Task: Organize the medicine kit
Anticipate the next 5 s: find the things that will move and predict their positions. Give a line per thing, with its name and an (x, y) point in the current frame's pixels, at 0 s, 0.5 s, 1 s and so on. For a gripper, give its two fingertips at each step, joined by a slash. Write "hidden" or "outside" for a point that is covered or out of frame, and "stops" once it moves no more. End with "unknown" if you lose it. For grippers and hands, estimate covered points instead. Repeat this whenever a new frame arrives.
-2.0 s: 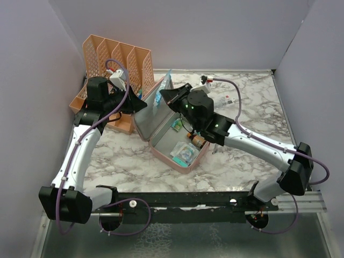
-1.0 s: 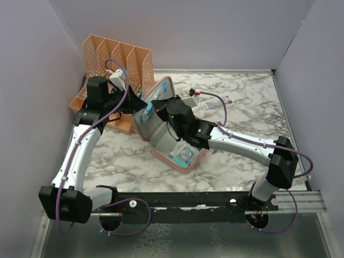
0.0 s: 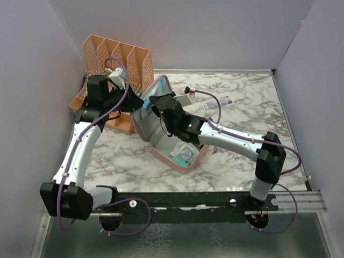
blue plastic packet: (154, 99) (153, 101) (152, 104) (152, 113) (152, 117) (153, 119) stops
robot's right gripper: (151, 98)/(151, 99) (150, 102)/(150, 102) (150, 106)/(151, 107) (151, 103)/(158, 107) (151, 101)/(156, 101) (147, 115)/(148, 115) (149, 116)/(155, 114) (154, 109)/(157, 109) (151, 114)/(161, 114) (150, 120)/(161, 120) (151, 121)/(158, 121)

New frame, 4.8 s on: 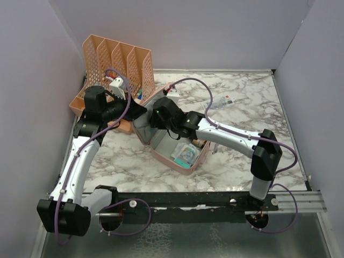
black-handled scissors: (221, 140) (221, 140) (221, 140) (221, 140) (221, 140) (221, 140) (221, 140) (221, 140) (221, 139) (222, 134) (217, 123)
robot's right gripper: (151, 121)/(159, 122) (152, 120)/(162, 119) (166, 108)/(175, 108) (220, 117)/(229, 120) (222, 130)/(228, 132) (221, 132)/(228, 134) (223, 131)/(227, 133) (222, 131)/(227, 133) (223, 131)/(224, 131) (224, 125)/(226, 126) (226, 112)/(228, 112)

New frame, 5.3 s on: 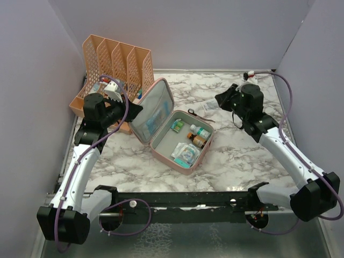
pink medicine case: (169, 129) (169, 129) (166, 130) (163, 129) (161, 128) stops
blue plastic packet: (156, 118) (156, 118) (152, 120) (149, 118) (148, 115) (147, 113) stops
black-handled scissors: (199, 115) (195, 109) (195, 109) (195, 109) (195, 109) (195, 109) (197, 111) (203, 116) (212, 128) stops
robot's left gripper: (141, 106)/(142, 107) (141, 106)/(142, 107) (132, 107)/(134, 107) (127, 103)/(128, 103) (127, 96)/(129, 96) (128, 96)/(130, 96) (130, 96)/(131, 96) (132, 96)/(133, 96) (138, 98)/(139, 98) stops
robot's right gripper: (215, 96)/(216, 96) (200, 94)/(203, 95) (200, 112)/(205, 111) (193, 121)/(196, 119) (186, 125)/(192, 122) (191, 113)/(199, 110) (193, 111)/(200, 108) (198, 113)/(199, 112) (210, 128)/(212, 127) (211, 129)/(216, 129) (212, 130)/(216, 129)

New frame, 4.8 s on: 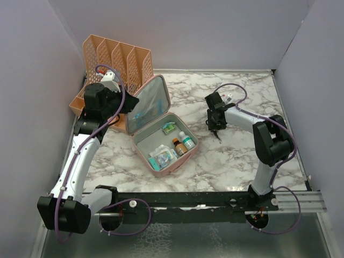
black-handled scissors: (213, 130) (213, 130) (210, 130) (209, 130) (208, 130) (206, 123) (201, 110) (179, 102) (161, 91) (155, 85) (150, 92)
robot's right gripper: (212, 129)/(218, 129) (212, 130)/(214, 130) (210, 128)/(211, 128) (208, 135)/(213, 135) (209, 134)/(211, 134) (208, 129)/(209, 129) (199, 116)/(201, 116) (175, 112)/(176, 112) (155, 98)/(156, 98) (149, 90)/(151, 90) (144, 96)/(145, 96)

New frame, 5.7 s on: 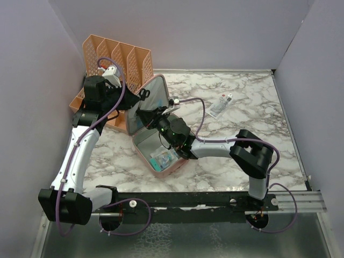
blue plastic packet: (148, 113) (148, 114) (148, 115) (147, 117) (147, 118) stops
black-handled scissors: (141, 103) (141, 106) (143, 109) (143, 110) (142, 111) (142, 112) (141, 112) hidden (145, 117) (145, 117) hidden
robot's left gripper: (138, 98)/(139, 98) (138, 98)/(139, 98) (137, 98)/(138, 98) (136, 100)/(137, 100) (136, 101)/(137, 101) (134, 101)/(135, 101) (135, 104)/(136, 104) (138, 106)/(139, 106) stops
robot's right gripper: (137, 112)/(138, 111) (135, 116)/(136, 116) (137, 113)/(143, 114) (144, 104)/(154, 105) (146, 112)/(155, 112) (159, 107)/(160, 107) (147, 106)/(158, 105) (153, 108)/(161, 108) (160, 105)/(170, 105) (153, 106)/(164, 106) (155, 109)/(162, 109)

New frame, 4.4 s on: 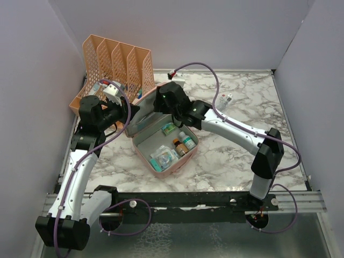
pink medicine case: (161, 132) (162, 132) (162, 133) (162, 132) (162, 132) (162, 134) (163, 138) (164, 141) stops
robot's left gripper: (138, 106)/(139, 106) (138, 106)/(139, 106) (138, 106)/(139, 106) (138, 105)/(139, 106) (138, 106)/(139, 106) (140, 107)/(141, 107) (145, 111)/(151, 118) (143, 109)/(151, 116) (137, 115)/(149, 117) (135, 128)/(149, 127) (138, 130)/(151, 129)
robot's right gripper: (154, 104)/(166, 104) (153, 111)/(162, 111) (163, 105)/(168, 105) (158, 107)/(169, 106) (161, 98)/(171, 98) (151, 94)/(162, 97) (153, 98)/(164, 102) (173, 118)/(179, 120) (182, 140)/(192, 144) (188, 150)/(200, 155) (181, 149)/(192, 154)

